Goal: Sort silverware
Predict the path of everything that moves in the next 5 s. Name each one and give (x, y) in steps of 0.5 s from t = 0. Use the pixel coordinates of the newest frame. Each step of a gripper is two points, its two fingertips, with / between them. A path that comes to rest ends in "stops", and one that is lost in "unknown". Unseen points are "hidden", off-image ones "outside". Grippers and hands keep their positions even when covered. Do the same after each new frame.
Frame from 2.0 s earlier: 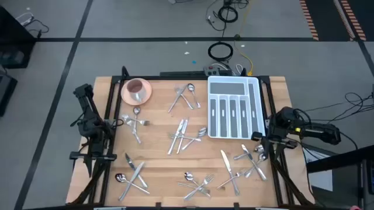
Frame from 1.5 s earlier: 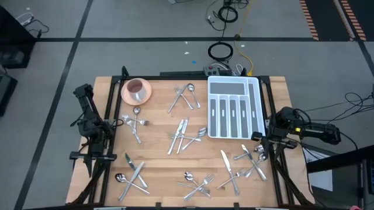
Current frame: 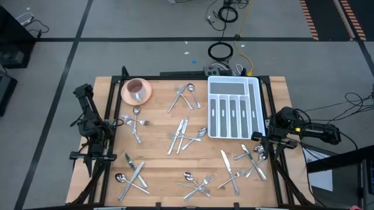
robot's left gripper: (91, 179)/(90, 179) (114, 165)/(112, 166) (107, 153)/(106, 155) (85, 152)/(84, 154) (73, 138)/(73, 140) (78, 128)/(77, 130) (72, 123)/(72, 125) (120, 98)/(121, 100) (133, 113)/(135, 119) (149, 147)/(148, 149) (151, 143)/(152, 144)
robot's right gripper: (275, 160)/(268, 158) (275, 160)/(268, 158) (264, 154)/(257, 149) (269, 125)/(265, 118) (308, 118)/(304, 110) (307, 116)/(305, 108) (301, 109)/(296, 101) (265, 95)/(265, 89) (252, 111)/(256, 104) (252, 114)/(255, 106) (252, 114)/(255, 107)

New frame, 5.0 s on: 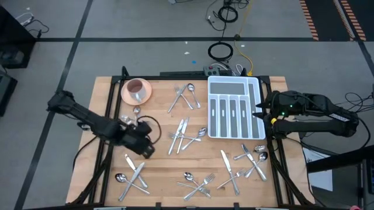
silver table knife: (132, 181) (132, 181) (132, 181) (132, 181) (132, 181) (132, 181) (147, 163) (162, 145) (177, 128) (194, 116) (211, 104)
robot's left gripper: (151, 143)/(152, 144) (151, 170)/(153, 172) (134, 176)/(139, 181) (129, 175)/(135, 181) (131, 177)/(137, 183) (130, 177)/(136, 182) (133, 180)/(134, 181) (151, 168)/(152, 169) (185, 114)/(186, 115) (200, 95)/(201, 95) (214, 100)/(216, 100)

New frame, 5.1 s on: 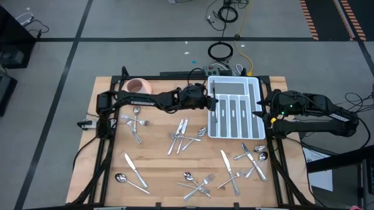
silver table knife: (214, 101) (220, 101) (219, 100) (215, 111) (214, 115) (213, 116) (213, 117) (213, 117) (213, 117) (213, 120) (213, 121)
robot's left gripper: (217, 100)/(218, 100) (222, 100)/(223, 101) (220, 98)/(222, 99) (218, 106)/(219, 107) (216, 111)/(217, 111) (214, 111)/(216, 111) (213, 111)/(217, 112) (227, 109)/(229, 112) (173, 95)/(175, 101) (151, 106)/(152, 112) (152, 108)/(154, 115)
robot's right gripper: (252, 113)/(256, 104) (252, 113)/(256, 104) (252, 112)/(256, 104) (252, 113)/(256, 104) (252, 113)/(256, 104) (252, 113)/(256, 104) (252, 113)/(256, 104) (248, 129)/(249, 119) (242, 147)/(241, 137) (245, 154)/(244, 144) (240, 155)/(240, 144)

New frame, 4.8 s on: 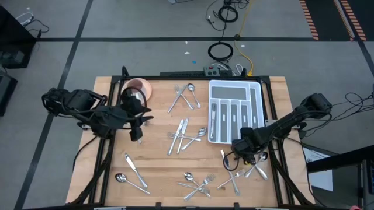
silver table knife: (213, 121) (213, 121) (213, 122) (211, 114) (214, 115) stops
robot's left gripper: (152, 111)/(154, 117) (152, 108)/(154, 114) (151, 104)/(154, 111) stops
robot's right gripper: (243, 156)/(242, 145) (245, 153)/(245, 145) (245, 146)/(245, 146) (241, 135)/(241, 135) (250, 132)/(250, 132) (249, 136)/(250, 133) (239, 155)/(238, 149) (243, 163)/(243, 155) (241, 162)/(241, 154) (242, 158)/(242, 155) (242, 157)/(242, 157)

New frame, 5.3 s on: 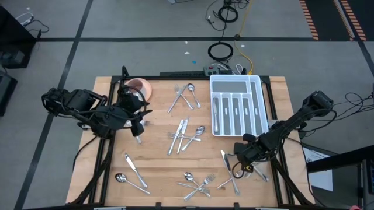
silver spoon: (244, 155) (237, 143) hidden hidden (233, 110) (233, 110) hidden hidden (238, 117) stops
robot's left gripper: (150, 104)/(152, 110) (150, 104)/(152, 110) (150, 104)/(152, 110) (150, 103)/(152, 109) (149, 103)/(152, 109) (148, 100)/(151, 107) (148, 100)/(151, 106) (148, 98)/(151, 105) stops
robot's right gripper: (240, 157)/(240, 157) (234, 140)/(234, 140) (242, 110)/(242, 110) (233, 111)/(233, 111) (228, 116)/(228, 116) (228, 117)/(228, 117) (239, 107)/(239, 107) (239, 113)/(239, 113) (238, 119)/(238, 119) (236, 120)/(235, 120) (236, 112)/(233, 110)

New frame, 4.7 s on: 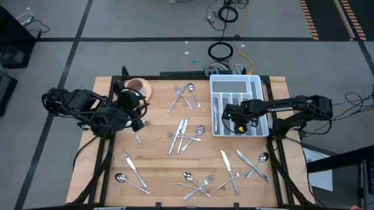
robot's left gripper: (146, 97)/(149, 104) (146, 97)/(149, 103) (147, 98)/(150, 104) (149, 108)/(151, 114) (160, 120)/(161, 126) (153, 111)/(156, 115) (147, 116)/(151, 118) (148, 122)/(152, 123) (147, 124)/(150, 125) (149, 124)/(149, 124) (156, 120)/(156, 120)
robot's right gripper: (237, 120)/(234, 120) (229, 105)/(228, 102) (231, 147)/(230, 143) (227, 174)/(224, 167) (216, 157)/(215, 149) (219, 146)/(219, 138) (221, 146)/(222, 138) stops

